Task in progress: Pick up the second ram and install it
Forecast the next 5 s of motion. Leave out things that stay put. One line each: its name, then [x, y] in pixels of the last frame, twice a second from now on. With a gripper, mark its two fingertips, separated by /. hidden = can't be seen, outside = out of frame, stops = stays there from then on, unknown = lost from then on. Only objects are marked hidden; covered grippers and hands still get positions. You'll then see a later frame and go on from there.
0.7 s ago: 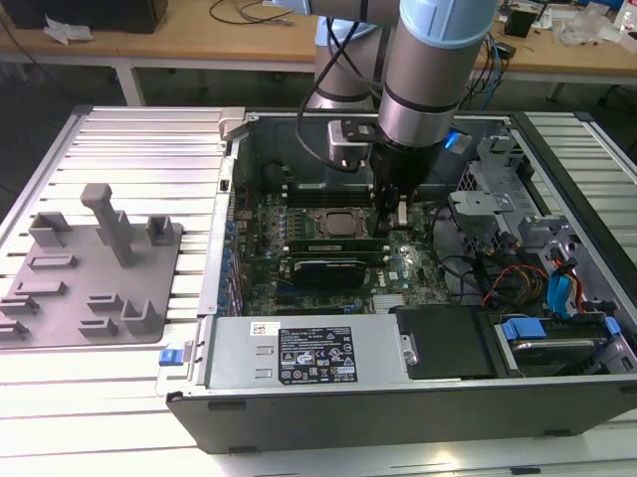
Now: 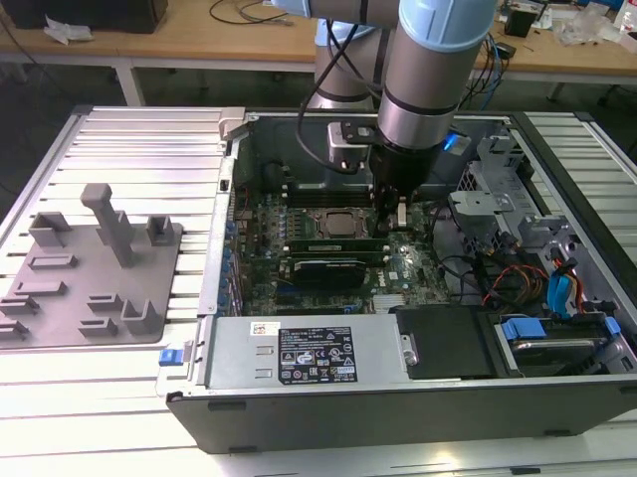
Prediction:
gripper: [377, 245]/[377, 245] [376, 248]/[376, 248] [376, 249]/[376, 249] [376, 249]/[376, 249] [377, 243]/[377, 243] [371, 243]/[371, 243] [349, 243]/[349, 243] [331, 244]/[331, 244] [322, 244]/[322, 244] [319, 249]/[319, 249] [319, 252]/[319, 252]

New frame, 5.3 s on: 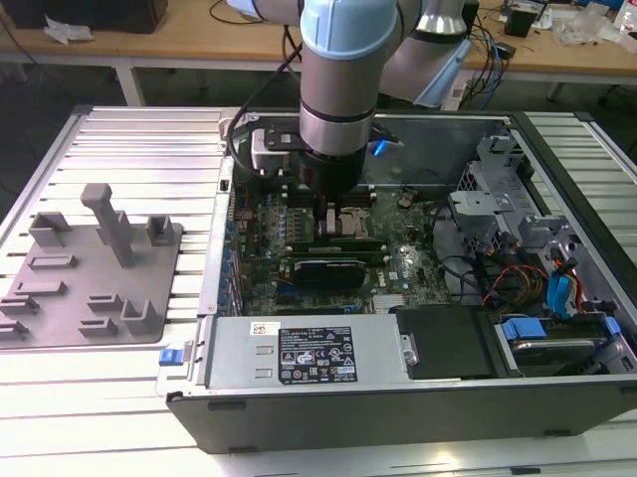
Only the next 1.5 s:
gripper: [319, 252]/[319, 252] [320, 240]/[320, 240] [328, 233]/[328, 233] [343, 233]/[343, 233]

